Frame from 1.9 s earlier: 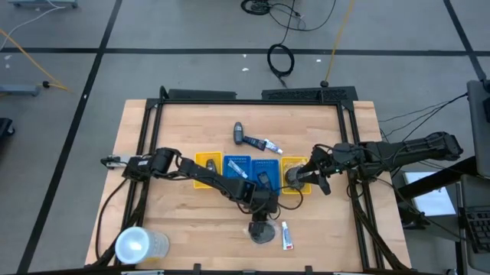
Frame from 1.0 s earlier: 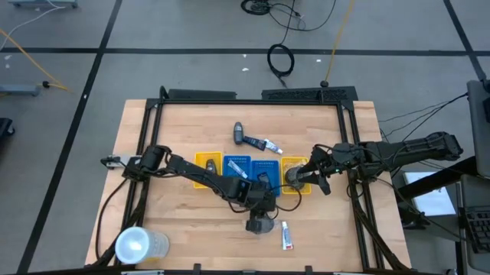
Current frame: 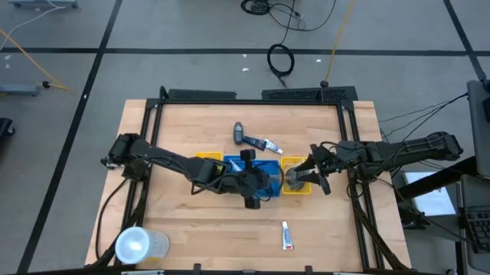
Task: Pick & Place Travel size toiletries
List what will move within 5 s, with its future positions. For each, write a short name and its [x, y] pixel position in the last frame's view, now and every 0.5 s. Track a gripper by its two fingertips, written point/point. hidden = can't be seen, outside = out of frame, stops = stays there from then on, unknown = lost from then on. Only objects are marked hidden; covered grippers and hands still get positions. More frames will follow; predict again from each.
dark item in clear plastic bag: [266, 183] [269, 182] [271, 182] [271, 182] [273, 181] [279, 180] [293, 178] [296, 174] [298, 171] [297, 174] [296, 177]
robot's left gripper: [270, 175]/[270, 175] [270, 172]/[270, 172] [271, 172]/[271, 172] [271, 172]/[271, 172] [271, 172]/[271, 172] [271, 172]/[271, 172] [258, 171]/[259, 175] [255, 174]/[256, 178] [254, 183]/[254, 187] [255, 190]/[255, 194] [257, 190]/[257, 194]
robot's right gripper: [296, 179]/[295, 171] [292, 178]/[290, 170] [282, 183]/[280, 175] [282, 184]/[280, 175] [277, 181]/[276, 175] [277, 178]/[277, 178] [288, 169]/[288, 168] [301, 165]/[301, 165] [306, 165]/[306, 165] [306, 169]/[306, 169] [303, 175]/[305, 172]

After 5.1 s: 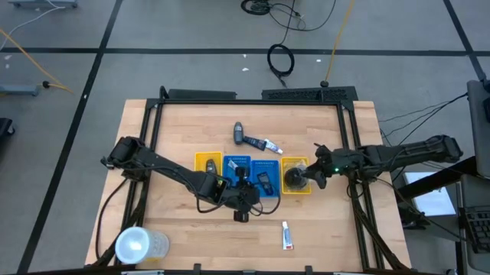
robot's left gripper: [258, 190]/[258, 194] [259, 190]/[259, 194] [259, 190]/[259, 194] [258, 192]/[258, 197] [248, 199]/[248, 204] [240, 198]/[240, 202] [234, 189]/[235, 193] [226, 189]/[227, 193] [223, 195]/[224, 199] stops
robot's right gripper: [302, 175]/[304, 170] [304, 176]/[305, 171] [298, 212]/[298, 207] [292, 235]/[292, 230] [286, 245]/[286, 240] [286, 231]/[287, 227] [286, 236]/[287, 232] [290, 230]/[292, 227] [285, 226]/[286, 223] [284, 226]/[287, 220] [283, 223]/[286, 218]

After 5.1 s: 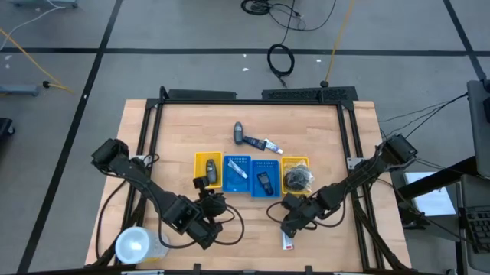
robot's right gripper: [282, 224]/[286, 218] [281, 227]/[284, 223] [284, 229]/[284, 224] [290, 231]/[288, 226] [290, 229]/[288, 225] [290, 230]/[288, 225] [288, 229]/[286, 224] [289, 235]/[289, 231] [286, 238]/[287, 233] stops

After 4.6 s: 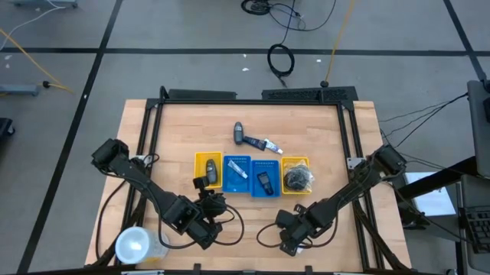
white and blue toothpaste tube: [292, 241] [293, 241] [292, 237] [282, 220] [271, 203] [264, 187] [263, 181] [263, 180] [262, 180] [255, 175] [246, 167]
robot's left gripper: [224, 193]/[225, 197] [224, 193]/[225, 198] [224, 193]/[225, 198] [224, 193]/[225, 198] [245, 193]/[247, 198] [256, 183]/[258, 188] [264, 181]/[266, 186] [265, 176]/[267, 181] [265, 179]/[265, 179] [258, 178]/[258, 178] [243, 168]/[243, 168]
robot's right gripper: [285, 236]/[287, 232] [285, 234]/[286, 231] [284, 232]/[285, 230] [277, 219]/[277, 217] [268, 202]/[268, 199] [264, 183]/[265, 180] [262, 178]/[263, 175] [262, 177]/[263, 174] [262, 176]/[263, 173] [266, 175]/[270, 165] [272, 181]/[274, 174]

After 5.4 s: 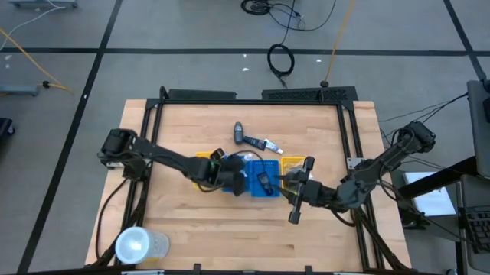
white and blue toothpaste tube: [242, 163] [241, 168] [240, 173] [234, 175] stops
robot's left gripper: [240, 167]/[240, 167] [237, 175]/[237, 175] [236, 175]/[237, 177] [239, 157]/[240, 161] [241, 139]/[242, 146] [244, 130]/[244, 139] [246, 133]/[245, 140] [245, 137]/[244, 144] [246, 138]/[245, 144] [247, 139]/[246, 143] [248, 131]/[248, 131]
robot's right gripper: [271, 183]/[273, 176] [270, 184]/[272, 177] [270, 184]/[272, 178] [270, 184]/[272, 178] [276, 181]/[278, 176] [279, 171]/[280, 168] [278, 166]/[280, 163] stops

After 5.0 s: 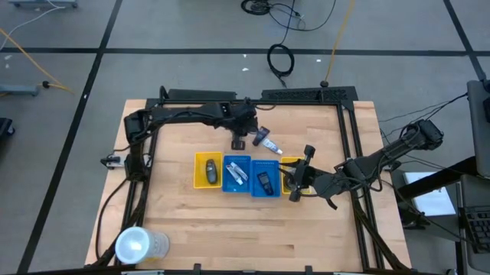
dark navy tube: [261, 136] [261, 136] [261, 136] [261, 136] [261, 136] [260, 137] [259, 135] [258, 134] [256, 133] [256, 149] [254, 151]
robot's left gripper: [248, 131]/[248, 131] [251, 130]/[252, 134] [254, 133]/[258, 139] [255, 133]/[259, 140] [253, 137]/[258, 143] [252, 138]/[255, 141] [250, 138]/[252, 141] [251, 127]/[253, 130] [247, 131]/[248, 136] [246, 145]/[247, 150] [244, 150]/[245, 154]
robot's right gripper: [278, 167]/[280, 164] [279, 166]/[280, 163] [278, 164]/[280, 161] [278, 165]/[280, 162] [278, 165]/[279, 162] [278, 165]/[279, 162] [278, 165]/[279, 162] [278, 165]/[279, 162] [277, 157]/[278, 154] [269, 158]/[270, 155] [269, 154]/[270, 151]

